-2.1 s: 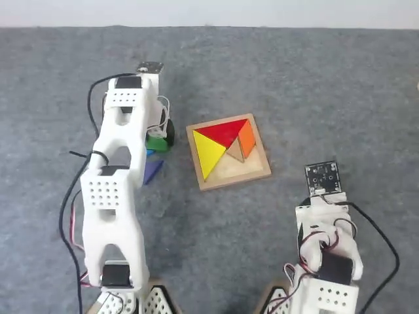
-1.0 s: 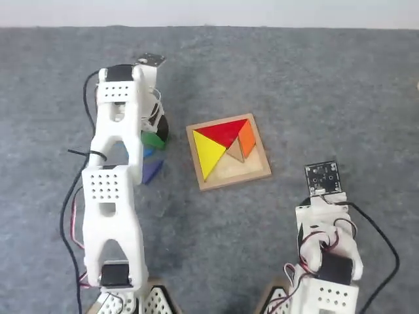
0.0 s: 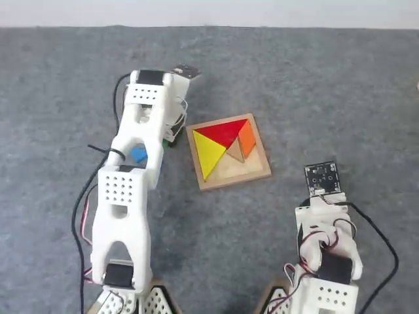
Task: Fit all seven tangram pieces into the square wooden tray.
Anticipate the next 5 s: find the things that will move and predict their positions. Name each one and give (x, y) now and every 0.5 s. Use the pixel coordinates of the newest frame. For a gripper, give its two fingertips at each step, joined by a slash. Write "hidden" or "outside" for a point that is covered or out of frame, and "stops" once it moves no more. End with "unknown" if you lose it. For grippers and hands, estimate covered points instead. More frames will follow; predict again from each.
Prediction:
green square piece: (161, 137) (160, 136) (163, 136) (166, 135) (168, 135) (160, 143) (145, 158) (143, 163) (145, 164) (147, 161) (148, 155)
light blue triangle piece: (140, 153) (140, 153) (139, 154) (139, 155) (138, 155) (136, 157) (130, 162) (127, 166) (127, 166) (126, 166) hidden
indigo triangle piece: (147, 170) (147, 170) (147, 170) (147, 170) (147, 170) (147, 172) (146, 178) (146, 182) (146, 185) (147, 190) (147, 190)
left gripper: (172, 146)/(150, 132) (169, 143)/(147, 130) (166, 143)/(145, 130) (162, 143)/(142, 130) (167, 137)/(147, 125) (170, 139)/(149, 128) (154, 152)/(133, 139) (146, 157)/(127, 143) (149, 175)/(135, 155) (150, 176)/(141, 152) (170, 171)/(160, 148)

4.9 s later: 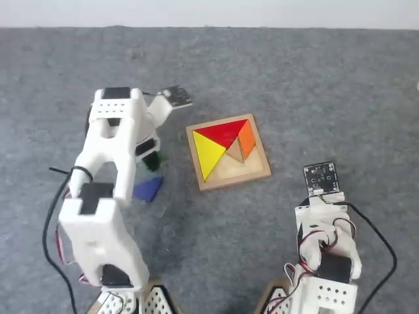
green square piece: (148, 155) hidden (236, 162) (234, 165) (232, 168) (231, 168) (230, 167) (229, 167) (228, 166) stops
left gripper: (154, 170)/(144, 147) (233, 173)/(226, 152) (244, 173)/(230, 153) (243, 176)/(228, 155) (241, 179)/(226, 158) (240, 177)/(225, 158) (239, 174)/(223, 157) (238, 171)/(222, 156) (237, 168)/(220, 154) (232, 164)/(216, 150) (228, 170)/(213, 155)

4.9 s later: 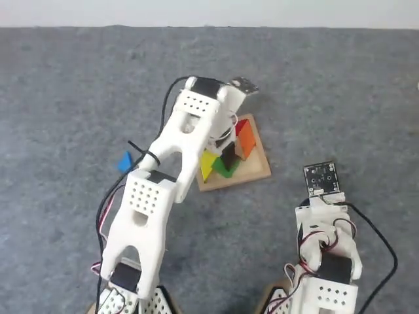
green square piece: (226, 165) (226, 165) (228, 166) (228, 166) (228, 166) (230, 166) stops
left gripper: (229, 170)/(214, 155) (228, 173)/(212, 157) (241, 178)/(221, 158) (242, 175)/(221, 155) (241, 178)/(221, 158) (237, 180)/(219, 162) (227, 177)/(215, 165) (222, 174)/(214, 166) (232, 167)/(226, 162) (232, 160)/(226, 155) (239, 166)/(233, 161)

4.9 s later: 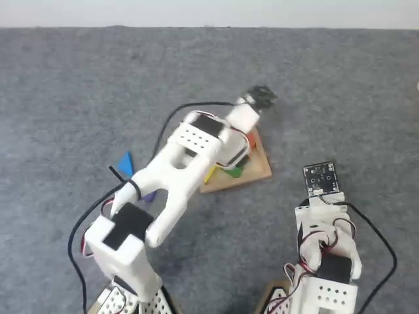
left gripper: (240, 166)/(234, 161) (235, 165)/(229, 160) (229, 164)/(224, 159) (199, 170)/(192, 166) (160, 176)/(150, 172) (140, 177)/(121, 172) (134, 174)/(114, 169) (131, 171)/(115, 167) (131, 172)/(117, 168) (139, 169)/(125, 164) (143, 168)/(127, 162)

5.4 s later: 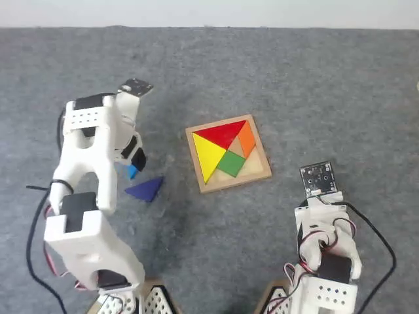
light blue triangle piece: (132, 168) (132, 168) (132, 168) (142, 162) (166, 157) (193, 170) (216, 180) (217, 180) (218, 181) (219, 174) (220, 171)
left gripper: (141, 171)/(124, 162) (143, 174)/(126, 163) (142, 175)/(129, 164) (149, 167)/(139, 158) (173, 163)/(163, 154) (200, 175)/(191, 165) (221, 186)/(212, 176) (213, 191)/(205, 181) (205, 196)/(197, 186) (210, 190)/(203, 182) (212, 184)/(206, 178)

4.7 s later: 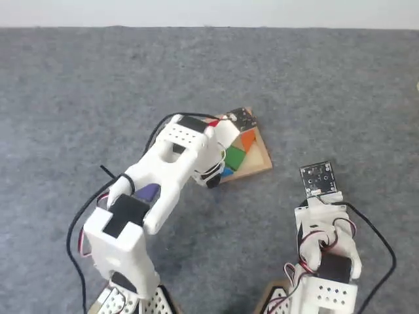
indigo triangle piece: (147, 188) (147, 188) (147, 188) hidden (143, 190) (137, 191) (134, 192) (134, 192) (133, 193) (138, 162) hidden
left gripper: (212, 187)/(206, 181) (213, 182)/(207, 176) (211, 175)/(205, 168) (182, 190)/(174, 182) (157, 199)/(145, 187) (146, 195)/(132, 180) (138, 209)/(121, 190) (149, 209)/(130, 185) (143, 201)/(132, 186) (145, 171)/(135, 156) (188, 166)/(177, 153)

